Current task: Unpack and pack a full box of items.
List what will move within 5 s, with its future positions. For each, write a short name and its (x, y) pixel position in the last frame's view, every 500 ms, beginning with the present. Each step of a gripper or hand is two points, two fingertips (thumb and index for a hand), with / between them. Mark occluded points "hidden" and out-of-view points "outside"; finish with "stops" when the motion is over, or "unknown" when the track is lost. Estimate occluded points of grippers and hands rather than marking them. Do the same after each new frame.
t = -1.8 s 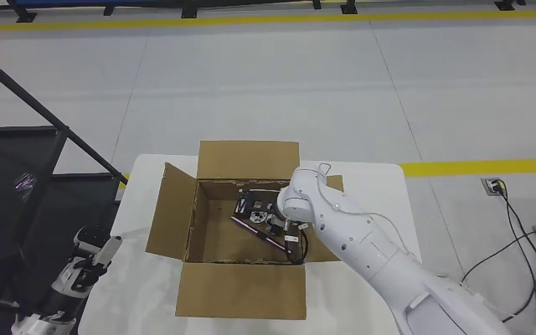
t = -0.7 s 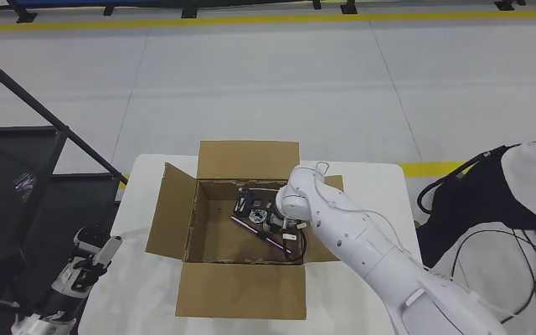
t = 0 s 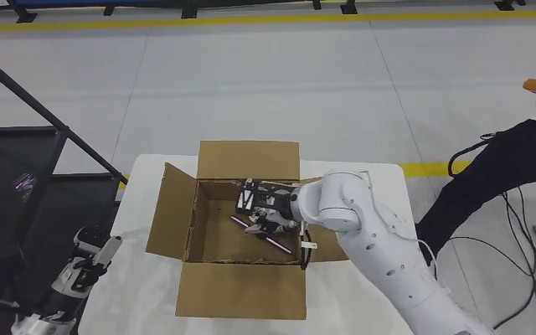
long black cable: (482, 240) (486, 245) (496, 252) (498, 222) (497, 214) (495, 214) (495, 208) (487, 228) (476, 206) (460, 169) (458, 154)
robot's left gripper: (96, 228)/(118, 240) (91, 232)/(116, 239) (126, 222)/(155, 225) (174, 227)/(205, 245) (209, 229)/(237, 250) (215, 229)/(245, 250) (214, 228)/(245, 248) (211, 225)/(240, 243) (211, 225)/(240, 240) (210, 223)/(238, 236) (191, 217)/(214, 233)
robot's right gripper: (247, 235)/(257, 191) (249, 239)/(263, 185) (261, 230)/(270, 178) (293, 219)/(295, 175) (325, 197)/(326, 168) (353, 194)/(356, 191) (342, 199)/(338, 195) (310, 209)/(298, 196) (276, 215)/(274, 207) (263, 228)/(270, 218) (263, 213)/(265, 199)

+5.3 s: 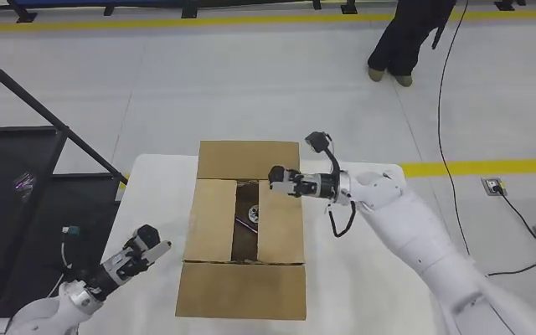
cardboard box: (245, 230) (245, 230) (245, 230) (245, 230) (245, 227) (245, 225) (245, 221) (245, 215) (245, 220) (244, 224) (244, 224)
long black cable: (442, 151) (482, 149) (507, 141) (473, 111) (439, 100) (405, 89) (391, 87) (392, 91) (440, 112) (483, 131) hidden
human hand: outside outside outside outside outside (441, 79)/(437, 81) (457, 89)/(452, 90) (483, 106)/(476, 106) outside outside outside
robot's left gripper: (154, 230)/(169, 245) (148, 238)/(161, 255) (161, 286)/(168, 295) (180, 302)/(172, 301) (186, 300)/(172, 294) (185, 292)/(165, 287) (180, 283)/(152, 277) (181, 273)/(151, 270) (190, 255)/(173, 257) (194, 250)/(187, 254) (199, 247)/(197, 251)
robot's right gripper: (273, 188)/(271, 175) (285, 166)/(279, 160) (310, 132)/(308, 136) (305, 128)/(304, 132) (306, 129)/(312, 135) (297, 139)/(311, 150) (290, 145)/(297, 158) (302, 139)/(296, 151) (302, 139)/(291, 151) (298, 157)/(289, 170) (295, 174)/(289, 190)

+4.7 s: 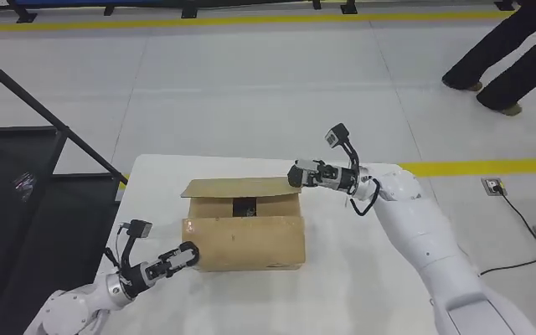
clear tape strip: (156, 230) (156, 230) (156, 230) (156, 230) (156, 230) (156, 230) (154, 232) (147, 231) (133, 228) (124, 222) (120, 221)
robot's left gripper: (196, 249)/(192, 253) (201, 246)/(200, 249) (211, 237)/(215, 237) (197, 230)/(192, 233) (148, 225)/(133, 224) (165, 245)/(154, 228) (177, 241)/(166, 216) (165, 227)/(142, 206) (148, 223)/(126, 208) (139, 218)/(115, 205) (136, 216)/(113, 205)
robot's right gripper: (298, 161)/(289, 175) (292, 176)/(287, 193) (280, 191)/(277, 207) (280, 197)/(279, 213) (280, 198)/(279, 212) (280, 198)/(279, 212) (280, 198)/(279, 212) (280, 198)/(279, 212) (280, 198)/(279, 212) (268, 199)/(272, 214) (263, 199)/(270, 215)

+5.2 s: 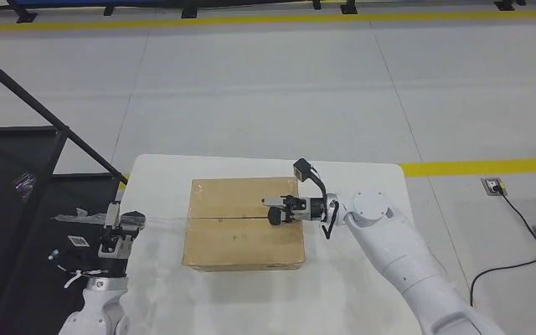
clear tape strip: (119, 221) (118, 218) (130, 204) (189, 193) (228, 205) (234, 211) (234, 213) (234, 213) (236, 213) stops
robot's left gripper: (136, 215)/(113, 205) (138, 213)/(118, 205) (153, 207)/(139, 200) (181, 203)/(174, 195) (199, 203)/(197, 194) (201, 202)/(199, 193) (186, 199)/(174, 191) (154, 224)/(134, 221) (183, 230)/(165, 223) (205, 213)/(193, 200) (222, 214)/(217, 202)
robot's right gripper: (264, 199)/(270, 215) (266, 199)/(272, 215) (271, 199)/(274, 215) (274, 198)/(277, 214) (277, 198)/(278, 214) (279, 199)/(277, 214) (282, 198)/(279, 211) (279, 203)/(275, 209) (267, 200)/(267, 200) (270, 194)/(270, 195) (291, 198)/(284, 197)

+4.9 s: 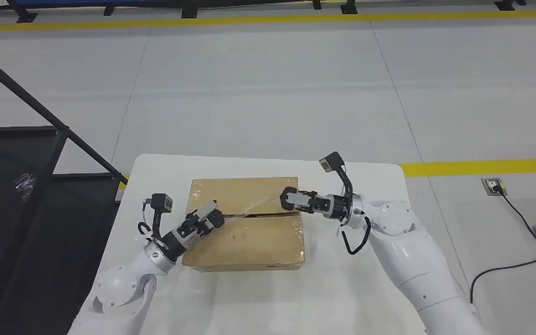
clear tape strip: (238, 214) (241, 220) (242, 221) stops
robot's left gripper: (219, 214)/(213, 201) (234, 216)/(235, 205) (237, 216)/(238, 207) (213, 213)/(201, 205) (187, 217)/(170, 207) (188, 217)/(171, 207) (200, 213)/(189, 200) stops
robot's right gripper: (289, 197)/(282, 196) (299, 205)/(289, 205) (308, 218)/(290, 218) (265, 212)/(260, 215) (242, 206)/(250, 213) (235, 207)/(247, 213) (223, 210)/(237, 214) (217, 217)/(234, 222) (204, 214)/(221, 222) (211, 218)/(230, 225) (228, 218)/(247, 225)

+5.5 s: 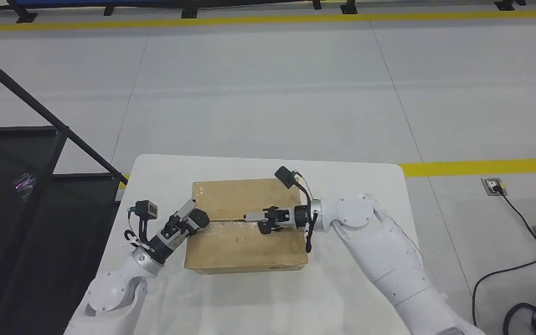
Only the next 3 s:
robot's left gripper: (204, 215)/(192, 201) (205, 216)/(195, 203) (206, 218)/(194, 204) (176, 216)/(154, 205) (159, 223)/(133, 211) (157, 218)/(130, 207) (153, 216)/(124, 208)
robot's right gripper: (245, 216)/(262, 224) (268, 210)/(281, 221) (283, 206)/(290, 215) (243, 214)/(257, 219) (211, 225)/(231, 229) (215, 212)/(223, 211) (246, 191)/(246, 185)

